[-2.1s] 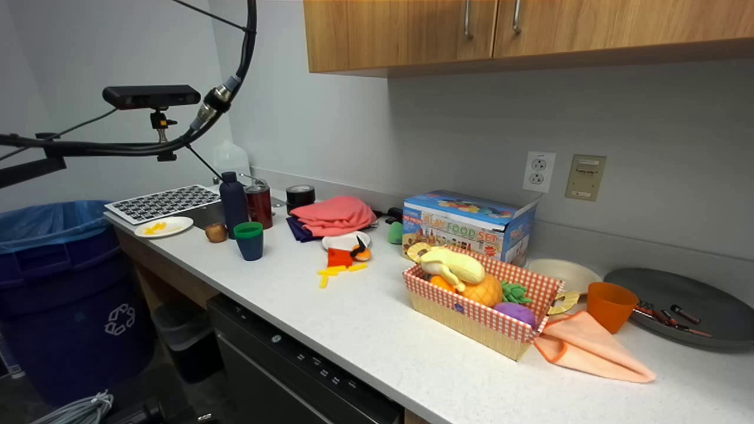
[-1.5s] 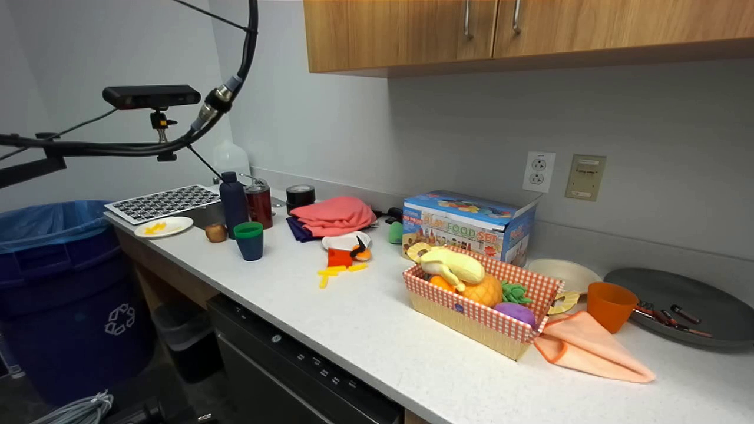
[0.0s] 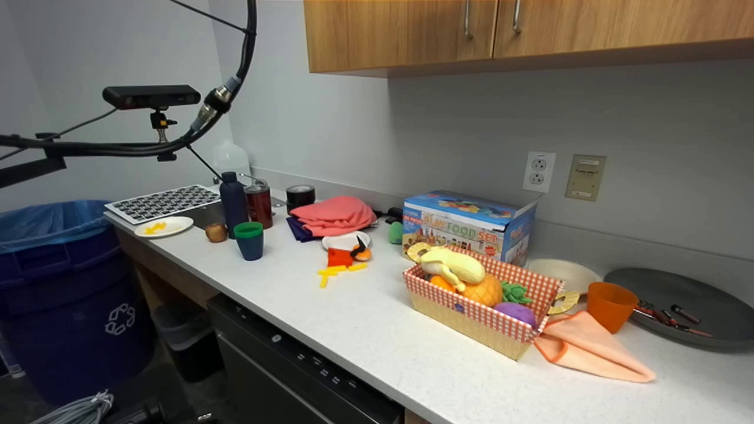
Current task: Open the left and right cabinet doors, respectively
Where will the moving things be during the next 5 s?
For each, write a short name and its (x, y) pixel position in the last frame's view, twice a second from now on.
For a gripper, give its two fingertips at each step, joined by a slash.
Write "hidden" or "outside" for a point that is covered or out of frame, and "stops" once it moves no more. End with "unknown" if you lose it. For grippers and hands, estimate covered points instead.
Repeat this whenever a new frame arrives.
wooden cabinet door with metal handle: (397, 33) (397, 33) (397, 33) (397, 33) (397, 33) (397, 33) (381, 32) (362, 32) (342, 31) stops
robot gripper: outside (488, 22)/(524, 11) outside outside outside (470, 20)/(487, 1) outside outside outside outside outside

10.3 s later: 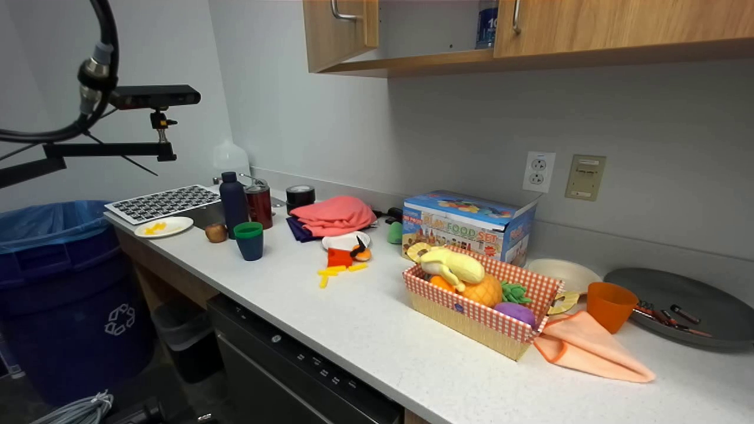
wooden cabinet door with metal handle: (339, 31) (339, 31) (339, 31) (351, 31) (364, 31) stops

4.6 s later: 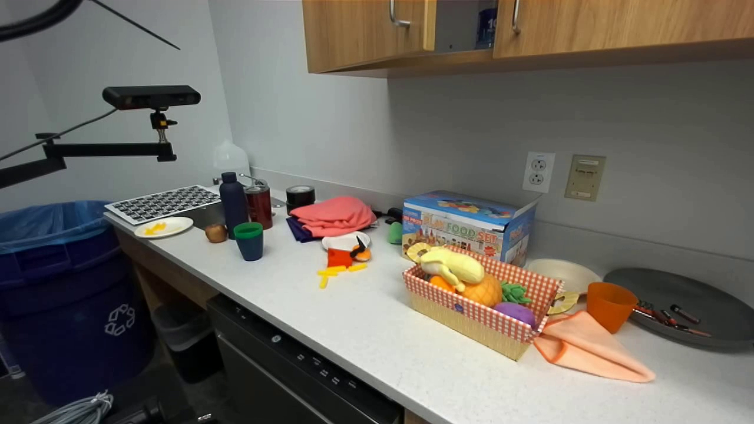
wooden cabinet door with metal handle: (366, 31) (366, 31) (366, 31) (366, 31) (366, 31) (362, 31) (333, 31) (282, 30) (236, 30) (226, 31) (222, 31)

